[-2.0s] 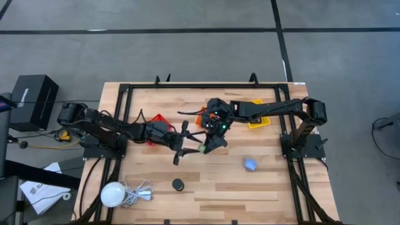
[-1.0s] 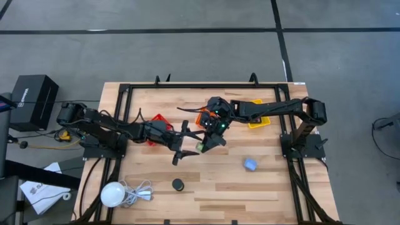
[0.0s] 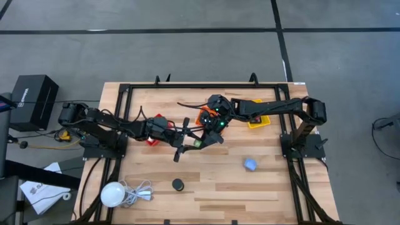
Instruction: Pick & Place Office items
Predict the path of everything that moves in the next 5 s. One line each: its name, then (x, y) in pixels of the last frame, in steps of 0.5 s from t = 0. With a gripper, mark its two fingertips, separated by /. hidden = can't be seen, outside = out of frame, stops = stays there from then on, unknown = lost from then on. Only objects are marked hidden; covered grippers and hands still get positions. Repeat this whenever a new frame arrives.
small green charger plug: (198, 143) (198, 144) (190, 136) (184, 136) (171, 128) hidden hidden hidden hidden (152, 141) (152, 141)
robot's left gripper: (203, 141)/(201, 148) (203, 141)/(201, 148) (195, 134)/(194, 141) (188, 133)/(187, 140) (172, 120)/(173, 127) (157, 121)/(160, 126) (154, 130)/(156, 135) (154, 130)/(158, 137) (168, 133)/(170, 140) (178, 159)/(176, 168) (184, 176)/(180, 190)
robot's right gripper: (199, 148)/(198, 146) (200, 149)/(199, 147) (202, 150)/(200, 148) (196, 142)/(196, 139) (205, 127)/(207, 124) (239, 121)/(242, 116) (250, 138)/(254, 134) (252, 148)/(256, 145) (246, 154)/(247, 149) (240, 162)/(240, 157) (235, 160)/(235, 155)

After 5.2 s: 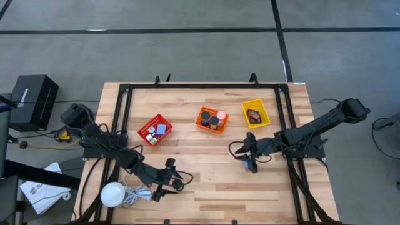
jar with black lid: (178, 185) (178, 185) (178, 185) (184, 171) (198, 138) (207, 119) (212, 109) (210, 107) (208, 107) (208, 109) (208, 111)
robot's left gripper: (183, 179)/(179, 193) (184, 179)/(179, 192) (183, 179)/(179, 191) (185, 174)/(183, 184) (201, 138)/(201, 147) (206, 100)/(208, 109) (208, 100)/(210, 108) (207, 100)/(209, 108) (206, 100)/(208, 108) (203, 102)/(205, 108) (203, 105)/(205, 112)
robot's right gripper: (235, 158)/(235, 154) (234, 158)/(234, 153) (234, 158)/(234, 153) (234, 158)/(234, 153) (233, 155)/(234, 150) (233, 151)/(234, 146) (233, 147)/(233, 143) stops

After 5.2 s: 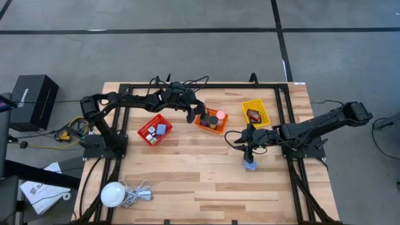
robot's left gripper: (203, 105)/(205, 112) (203, 105)/(205, 111) (204, 102)/(205, 109) (192, 102)/(192, 111) (187, 112)/(187, 121) stops
robot's right gripper: (233, 147)/(234, 143) (233, 147)/(234, 143) (233, 146)/(234, 142) (231, 144)/(232, 137) (245, 159)/(247, 151) (254, 172)/(257, 164) (252, 173)/(254, 163) (250, 170)/(253, 161) (250, 168)/(252, 158) (250, 166)/(253, 157) (260, 164)/(262, 154)

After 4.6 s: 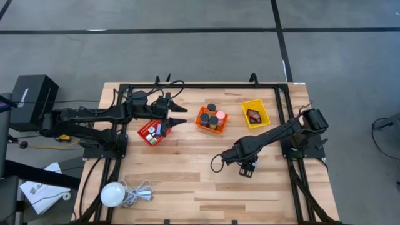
robot's left gripper: (188, 111)/(187, 120) (188, 111)/(187, 120) (188, 111)/(187, 120) (188, 112)/(187, 121) (188, 113)/(187, 122) (188, 113)/(187, 122) (188, 113)/(187, 122) (188, 113)/(187, 122) (188, 113)/(187, 122) (192, 132)/(190, 140) (194, 136)/(194, 144)
robot's right gripper: (251, 166)/(253, 156) (262, 162)/(264, 152) (259, 166)/(263, 158) (251, 171)/(254, 162) (252, 167)/(255, 158) (253, 167)/(255, 159) (246, 165)/(249, 156) (250, 167)/(252, 158) (250, 166)/(252, 158) (239, 160)/(241, 152) (220, 142)/(221, 132)

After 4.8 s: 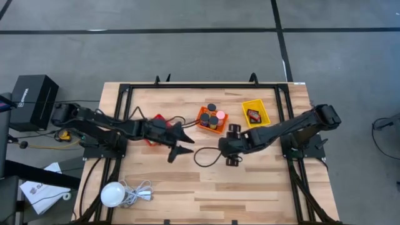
light blue charger block: hidden (221, 119) (215, 113) (208, 105) (205, 106) (204, 105) (204, 104) (204, 103) (204, 103) (202, 100) (197, 99)
robot's left gripper: (194, 142)/(194, 151) (190, 123)/(191, 132) (202, 117)/(205, 127) (203, 107)/(209, 116) (203, 106)/(209, 115) (203, 105)/(208, 114) (202, 103)/(206, 109) (202, 103)/(206, 109) (202, 103)/(206, 108) (200, 101)/(204, 106) (195, 99)/(200, 103)
robot's right gripper: (225, 150)/(225, 141) (222, 130)/(224, 119) (213, 115)/(217, 105) (202, 106)/(207, 97) (199, 108)/(204, 99) (198, 112)/(202, 102) (198, 108)/(203, 99) (198, 109)/(204, 99) (200, 106)/(206, 96) (202, 105)/(208, 94) (217, 110)/(222, 98)

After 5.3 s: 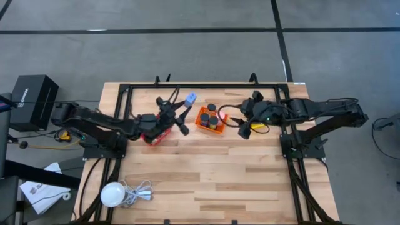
light blue charger block: (191, 99) (174, 110) (165, 123) (158, 133) stops
robot's left gripper: (188, 101)/(192, 105) (171, 111)/(175, 115) (157, 135)/(160, 138) (153, 134)/(157, 137) (151, 133)/(156, 137) (154, 133)/(159, 138) (155, 132)/(158, 136) (154, 128)/(157, 132) (152, 121)/(152, 121) (148, 123)/(148, 123) (154, 126)/(154, 126)
robot's right gripper: (230, 117)/(234, 107) (231, 133)/(235, 123) (228, 135)/(232, 126) (228, 135)/(233, 126) (228, 131)/(233, 122) (228, 131)/(233, 122) (229, 131)/(233, 122) (231, 129)/(236, 120) (244, 129)/(246, 118) (252, 133)/(252, 122) (255, 135)/(255, 124)

